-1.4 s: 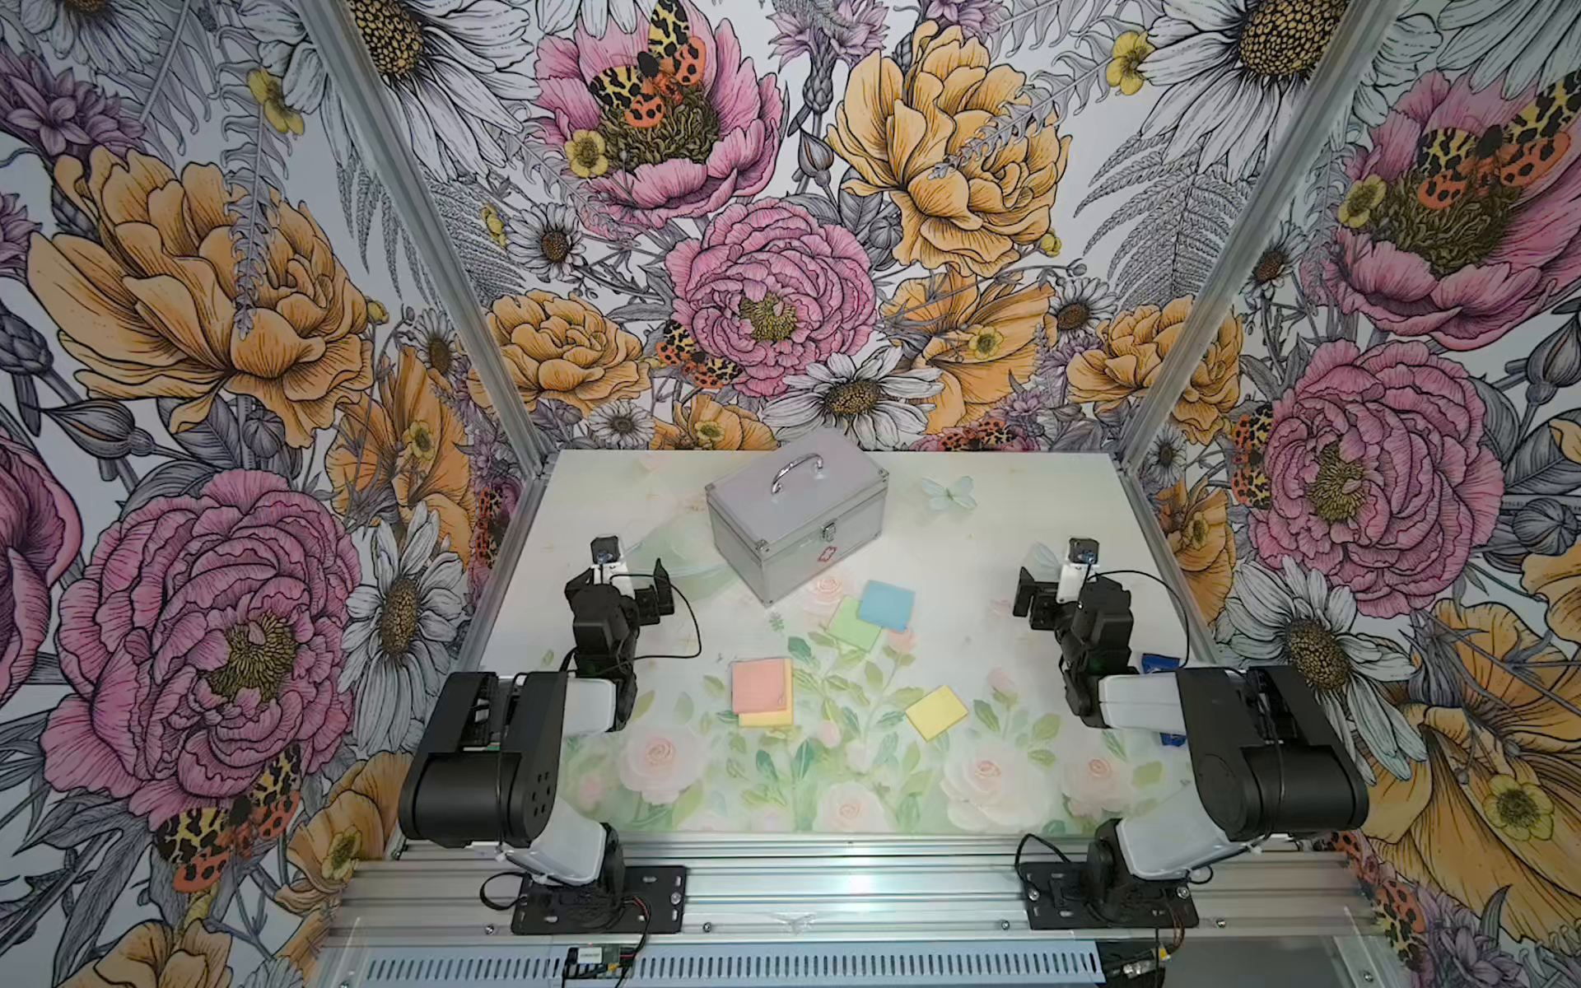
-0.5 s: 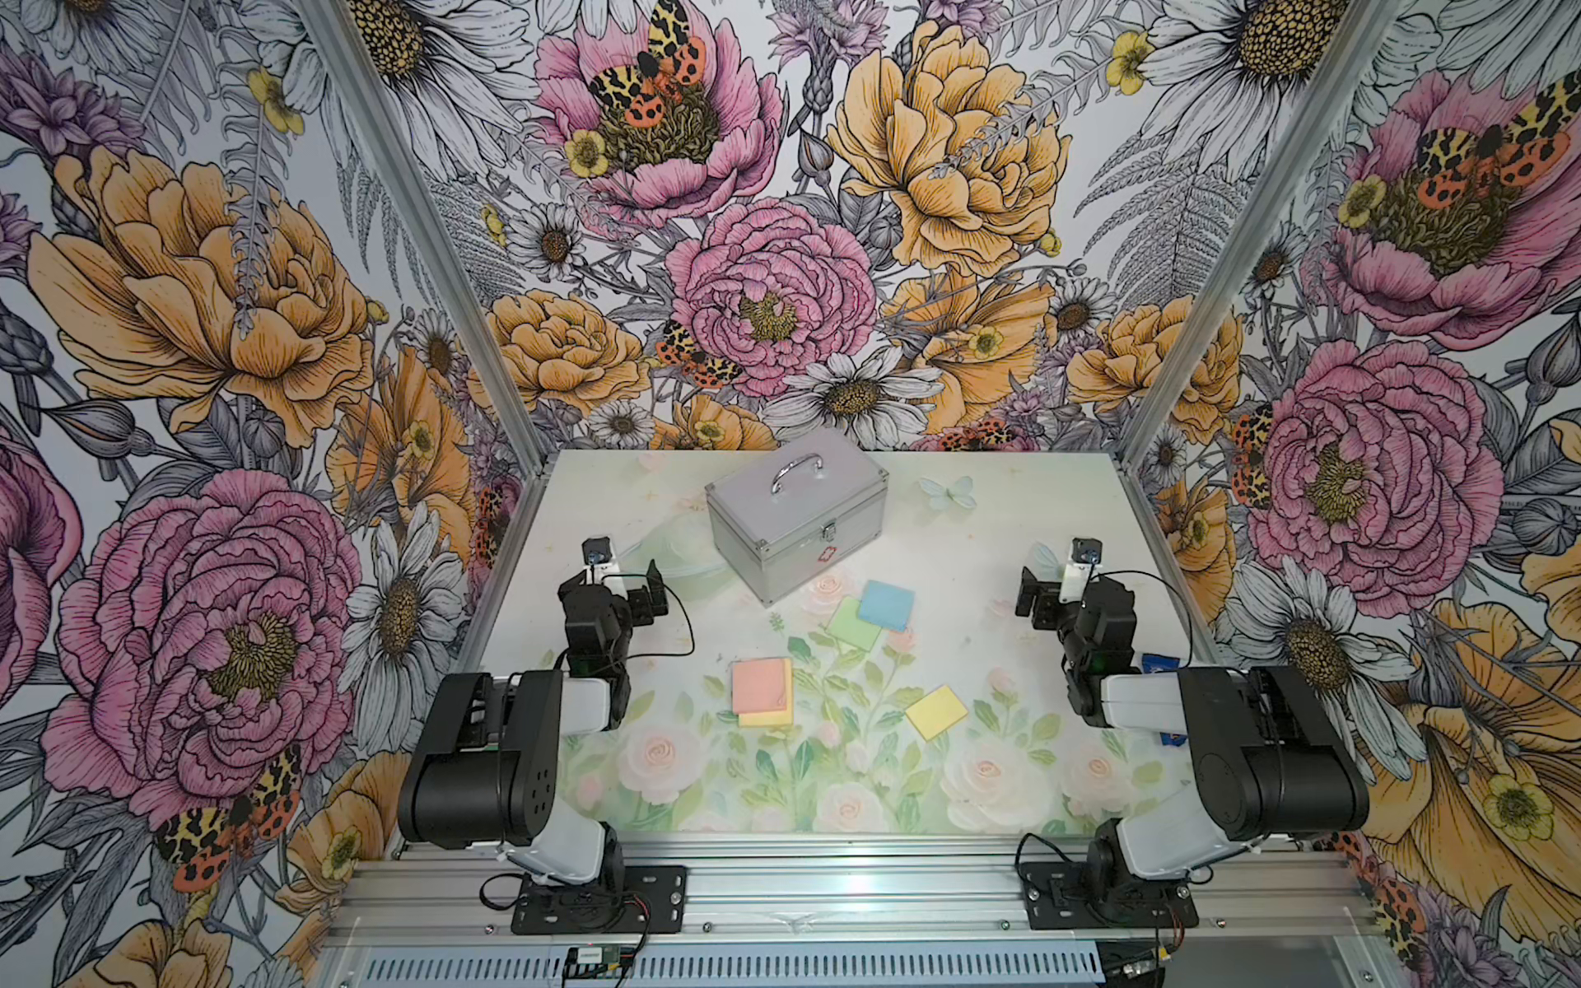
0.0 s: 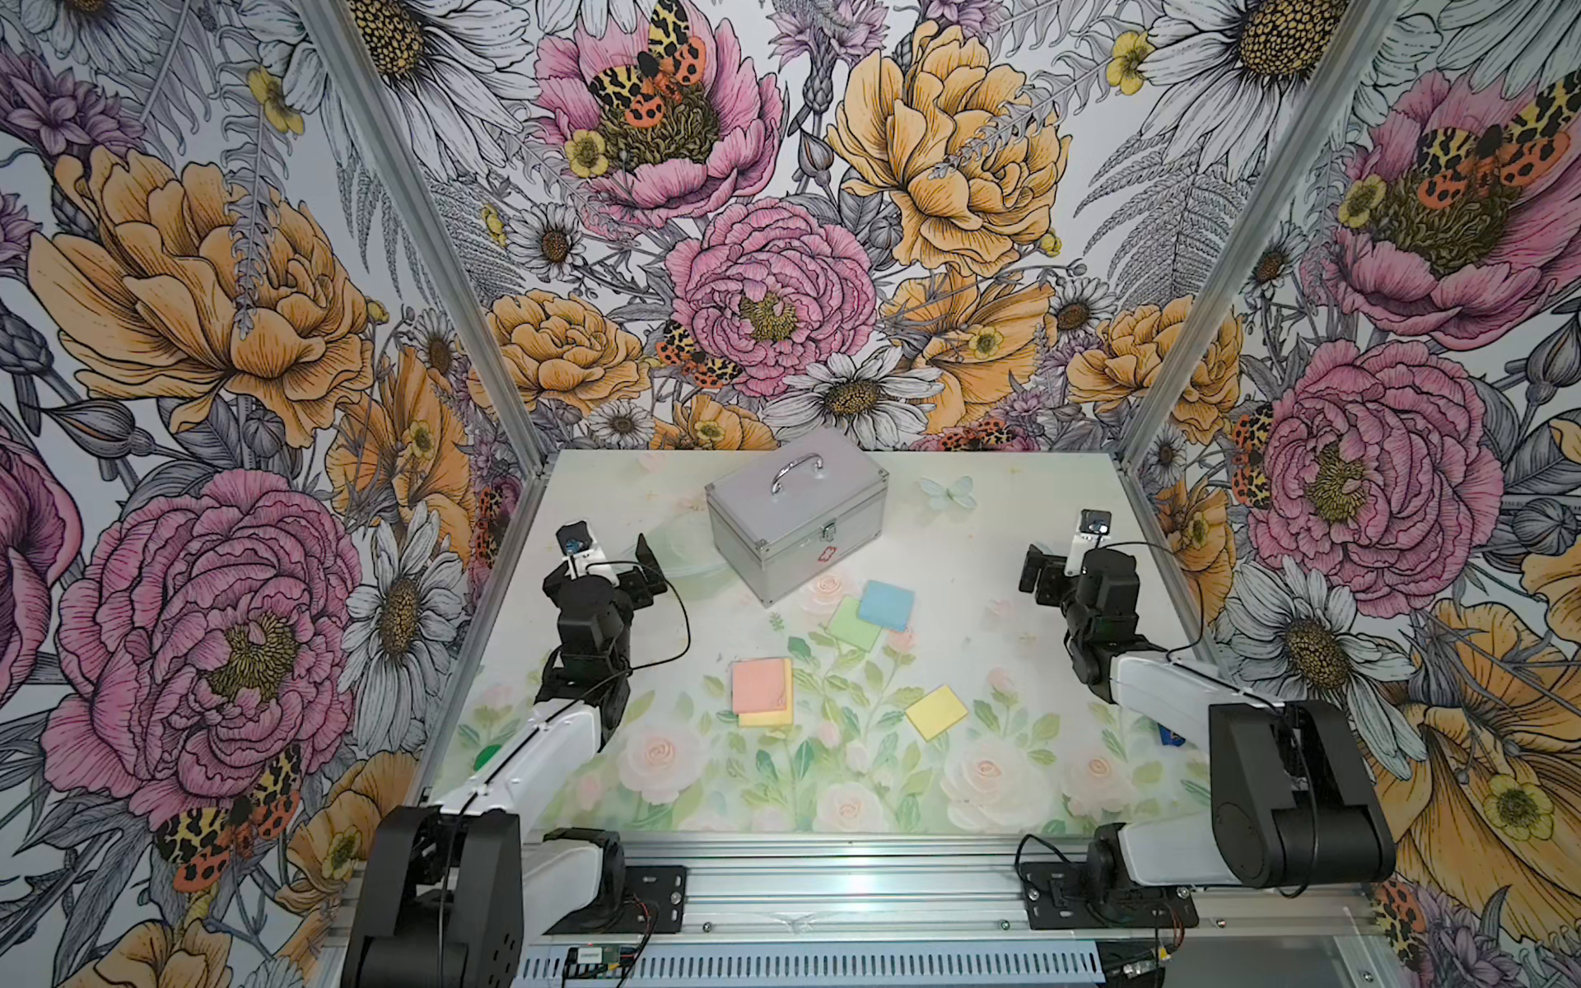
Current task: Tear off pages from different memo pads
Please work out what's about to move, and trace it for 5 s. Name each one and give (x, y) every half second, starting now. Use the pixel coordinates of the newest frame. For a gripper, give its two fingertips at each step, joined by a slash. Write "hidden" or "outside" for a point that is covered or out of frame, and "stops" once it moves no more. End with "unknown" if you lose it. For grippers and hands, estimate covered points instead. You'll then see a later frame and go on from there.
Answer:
yellow memo pad: (934, 714) (934, 714) (934, 714) (934, 714) (922, 714) (894, 714) (894, 714) hidden hidden (889, 711) (878, 693)
left gripper: (551, 573)/(640, 536) (645, 599)/(716, 572) (739, 624)/(791, 608) (833, 650)/(867, 645) (797, 629)/(839, 622) (810, 638)/(851, 635) (884, 691)/(920, 711) (891, 709)/(930, 736) (883, 711)/(917, 735) (886, 711)/(912, 730) (874, 686)/(893, 698)
right gripper: (1030, 546)/(1112, 563) (986, 590)/(1059, 608) (943, 635)/(1006, 654) (899, 679)/(954, 699) (900, 691)/(949, 711) (885, 676)/(934, 690) (1002, 662)/(1047, 681) (1031, 675)/(1076, 693) stops

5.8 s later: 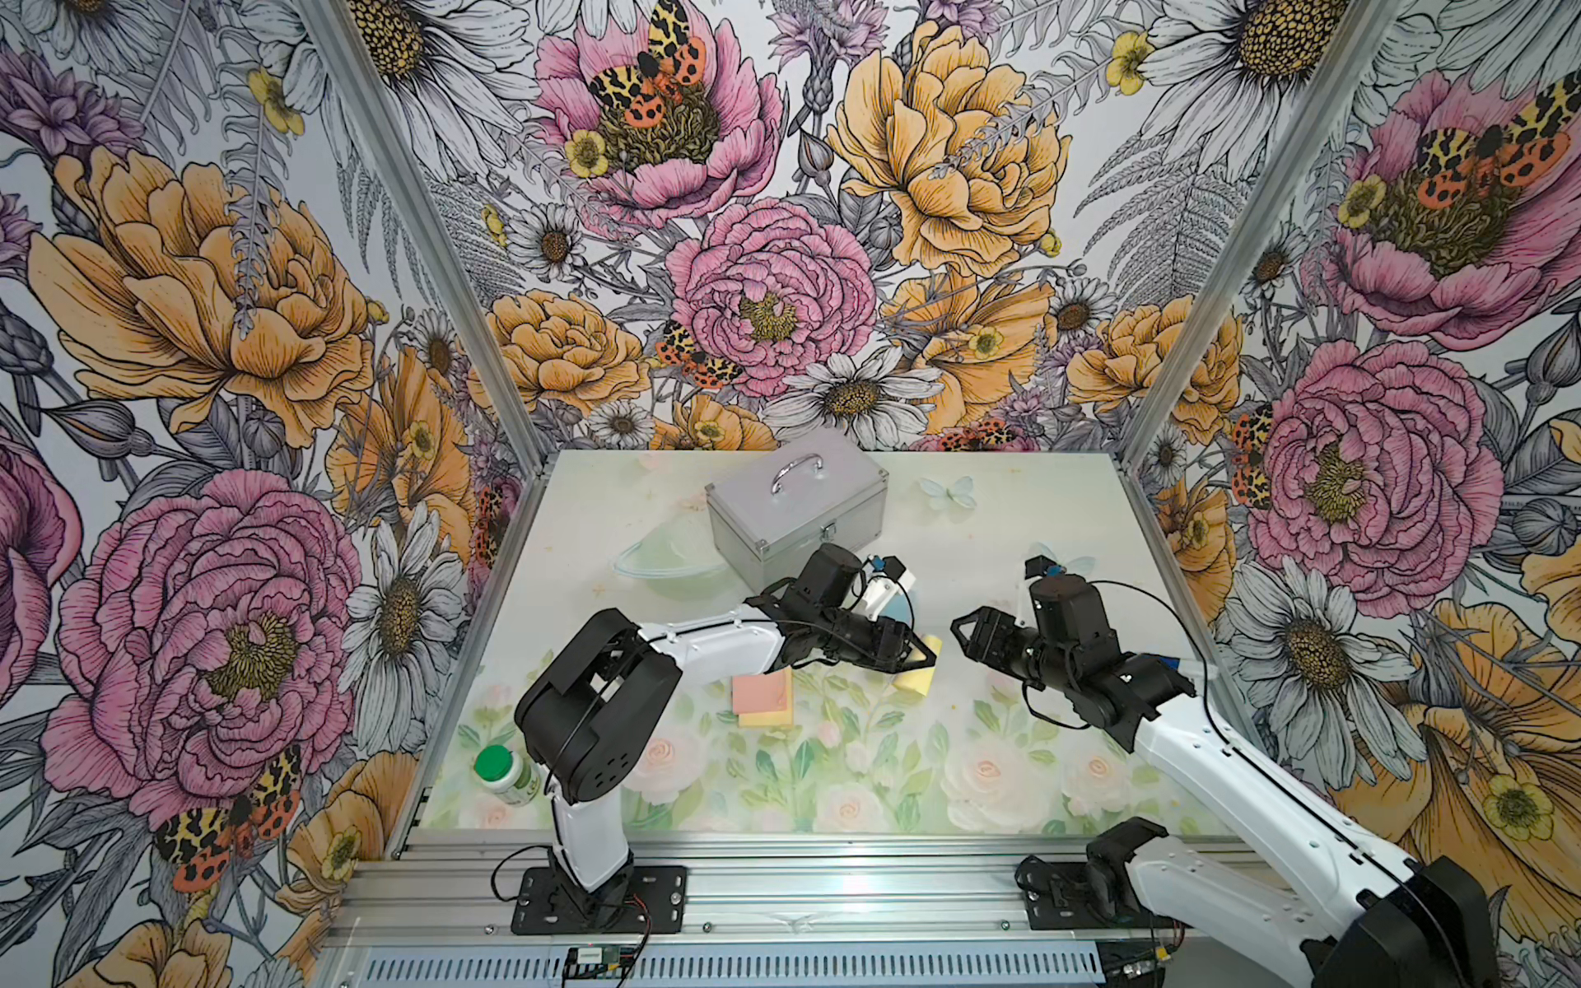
yellow memo pad: (917, 667) (928, 669) (936, 672) stops
left gripper: (929, 652)/(936, 662) (940, 654)/(948, 664) (949, 657)/(956, 667) (947, 667)/(953, 677) (948, 677)/(954, 686) (954, 684)/(963, 692) (951, 681)/(961, 689) (949, 677)/(959, 687) stops

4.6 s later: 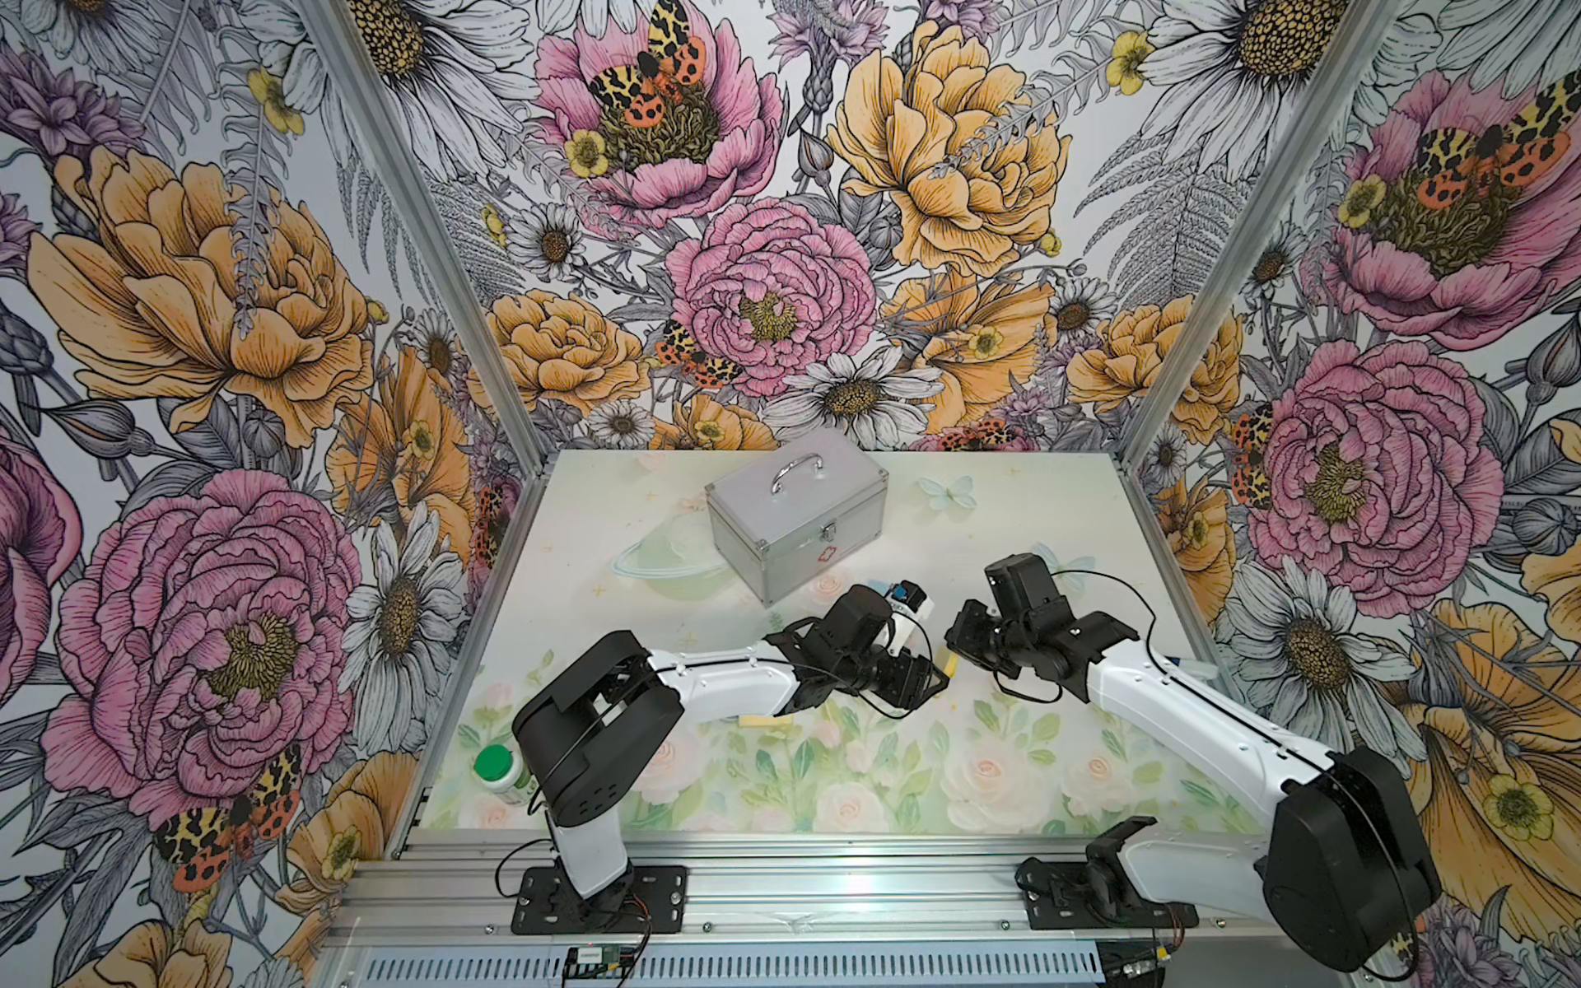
yellow memo pad: (946, 667) (942, 667) (938, 665) (935, 664) (931, 664) (927, 662) (906, 651) (891, 657) stops
left gripper: (941, 672)/(949, 682) (941, 672)/(949, 682) (940, 672)/(949, 682) (937, 672)/(947, 682) (935, 671)/(943, 680) (930, 668)/(937, 678) (903, 654)/(910, 664) (886, 653)/(892, 663) stops
right gripper: (946, 637)/(956, 652) (938, 633)/(950, 652) (933, 632)/(946, 652) (929, 632)/(941, 652) (924, 631)/(936, 651) (924, 630)/(936, 648) (925, 632)/(940, 654) (907, 653)/(936, 690) (895, 668)/(927, 711) (896, 676)/(923, 716) (911, 669)/(934, 707)

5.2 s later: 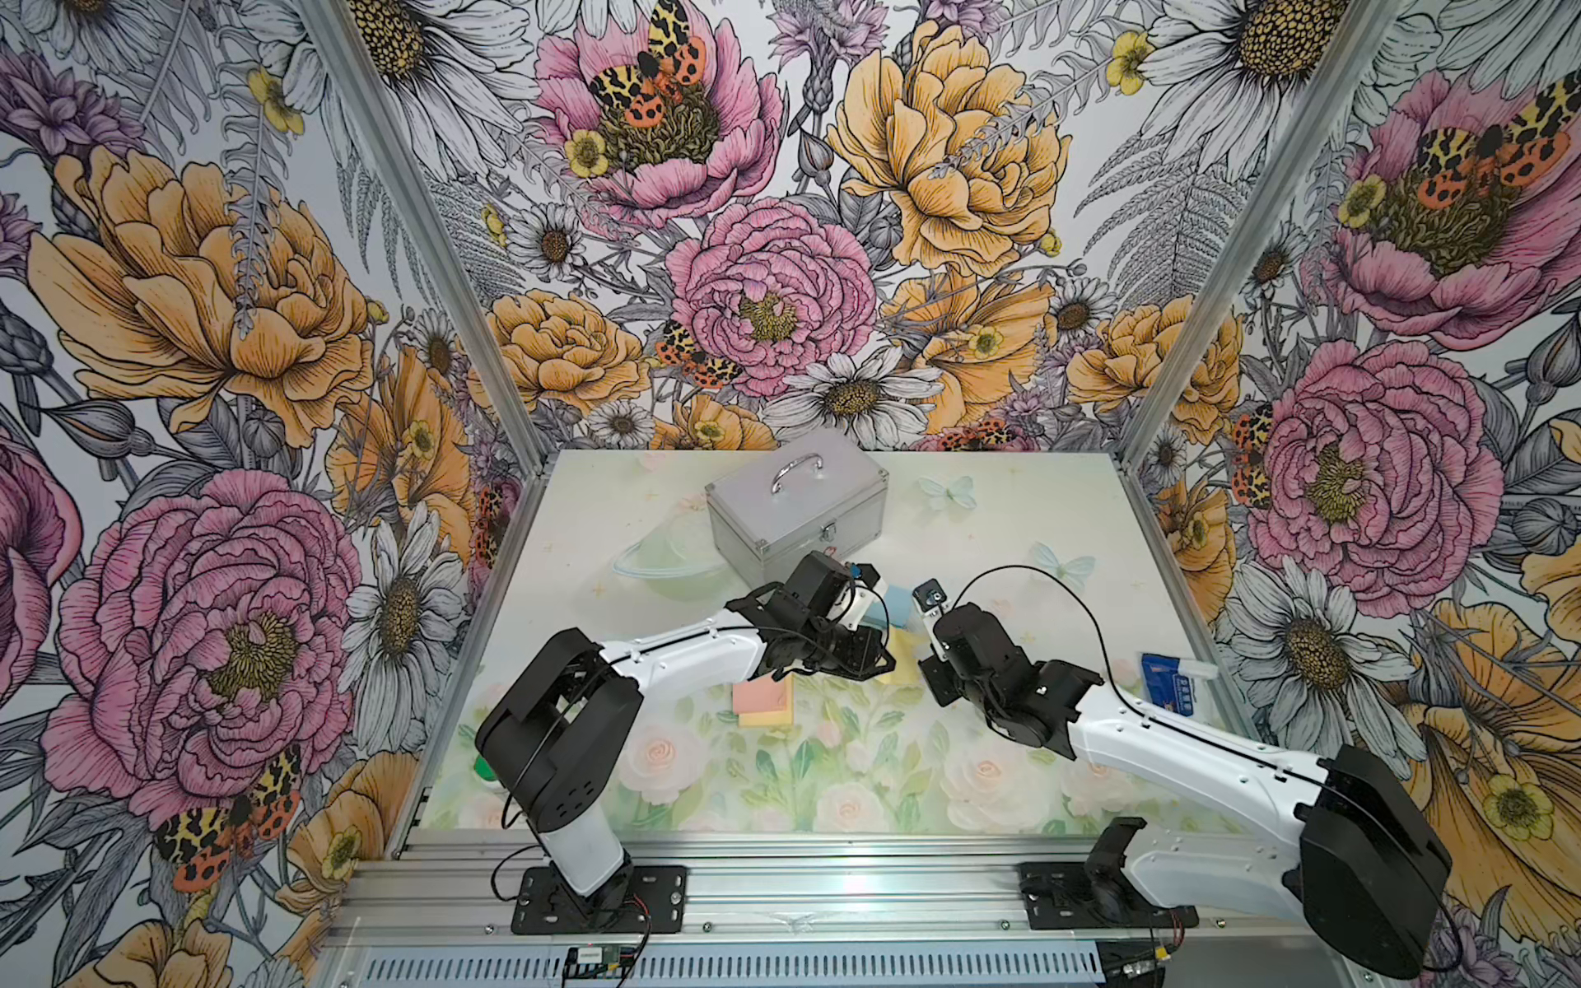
yellow memo pad: (897, 659) (882, 667) (799, 607) (777, 593) (762, 587) (758, 586) (794, 602) (830, 618) (845, 628) (840, 667) (845, 728)
left gripper: (889, 657)/(897, 667) (874, 662)/(882, 672) (791, 616)/(803, 619) (770, 606)/(782, 608) (757, 604)/(767, 605) (753, 605)/(763, 606) (787, 618)/(797, 621) (821, 630)/(831, 636) (838, 638)/(848, 646) (837, 629)/(850, 647) (814, 619)/(835, 632)
right gripper: (919, 662)/(941, 701) (961, 630)/(976, 669) (861, 658)/(878, 676) (861, 717)/(881, 732) (885, 765)/(905, 777) (900, 787)/(920, 799) (878, 708)/(902, 733) (856, 629)/(884, 666) (840, 605)/(879, 647) (836, 616)/(880, 654) (857, 622)/(892, 659)

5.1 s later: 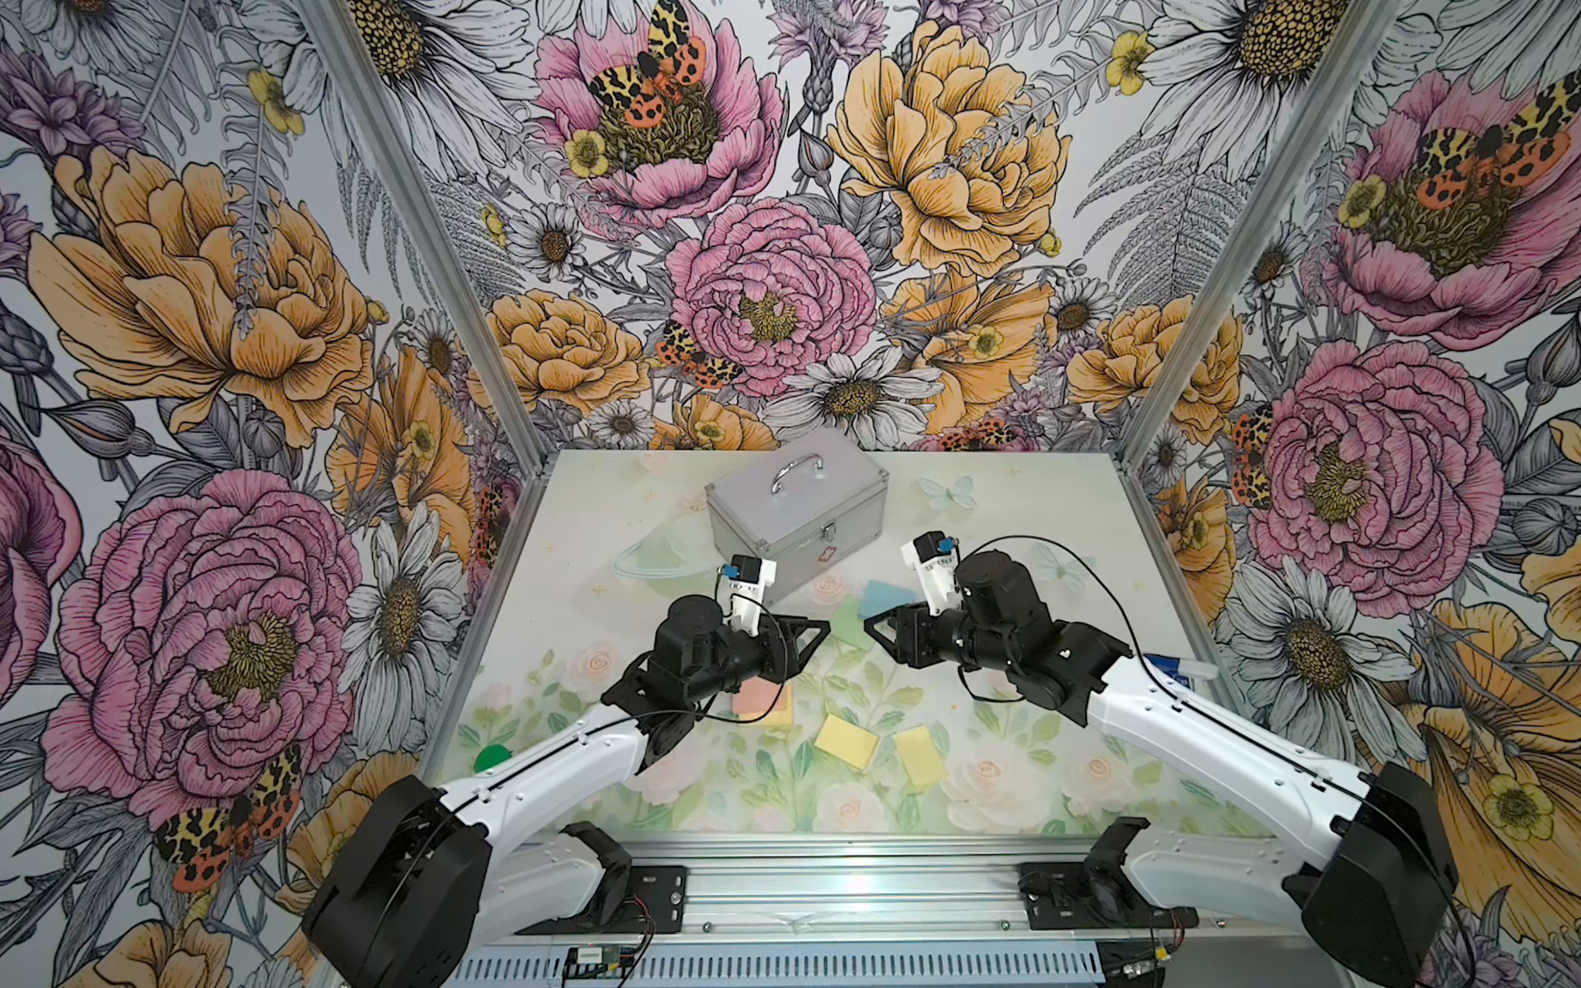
yellow memo pad: (847, 741) (847, 741) (847, 741) hidden hidden hidden hidden (954, 664) stops
left gripper: (808, 617)/(830, 627) (827, 687)/(850, 679) (714, 622)/(741, 617) (698, 633)/(726, 628) stops
right gripper: (865, 622)/(897, 659) (907, 650)/(931, 697) (867, 724)/(904, 763) (817, 741)/(854, 771) (819, 733)/(853, 763) (851, 692)/(875, 718) (921, 664)/(957, 666) (899, 648)/(939, 652) (869, 600)/(895, 626) (877, 622)/(912, 642) (874, 617)/(907, 632)

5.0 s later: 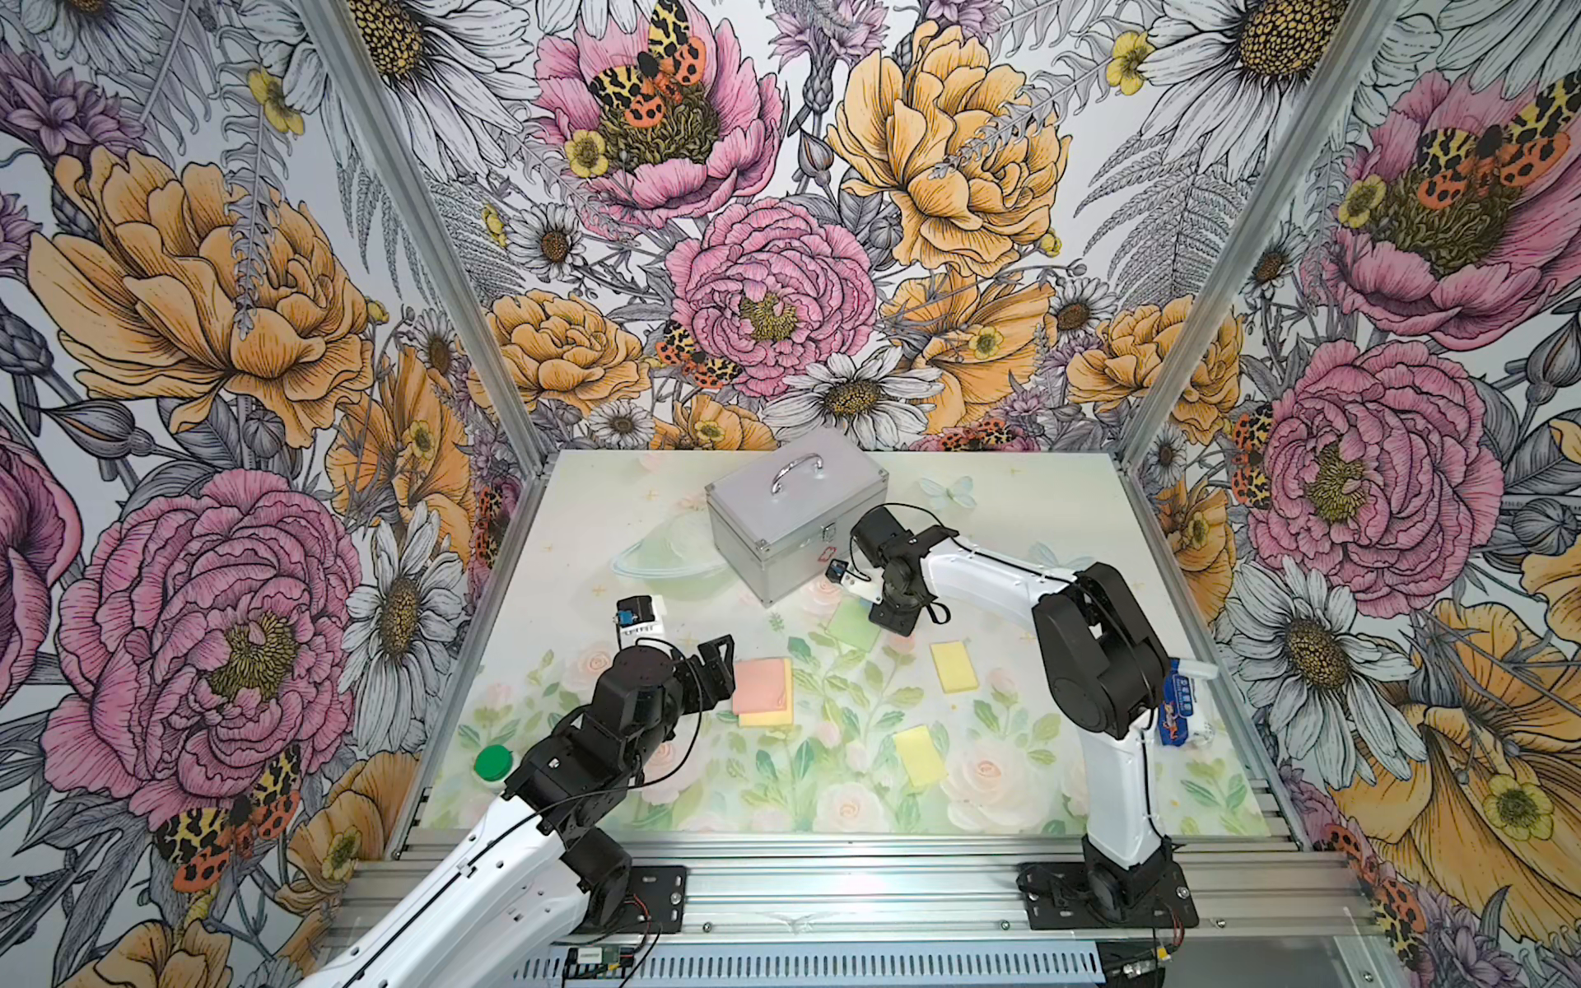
blue memo pad: hidden (889, 558) hidden hidden (842, 657) hidden hidden hidden hidden hidden hidden
left gripper: (701, 645)/(731, 637) (711, 645)/(744, 637) (728, 644)/(760, 643) (743, 642)/(775, 648) (778, 613)/(813, 625) (809, 621)/(840, 637) (821, 627)/(844, 645) (821, 632)/(835, 650) stops
right gripper: (874, 617)/(907, 632) (889, 576)/(914, 608) (860, 621)/(882, 655) (829, 670)/(847, 706) (833, 677)/(847, 719) (835, 675)/(853, 717) (833, 683)/(856, 729) (828, 688)/(855, 730) stops

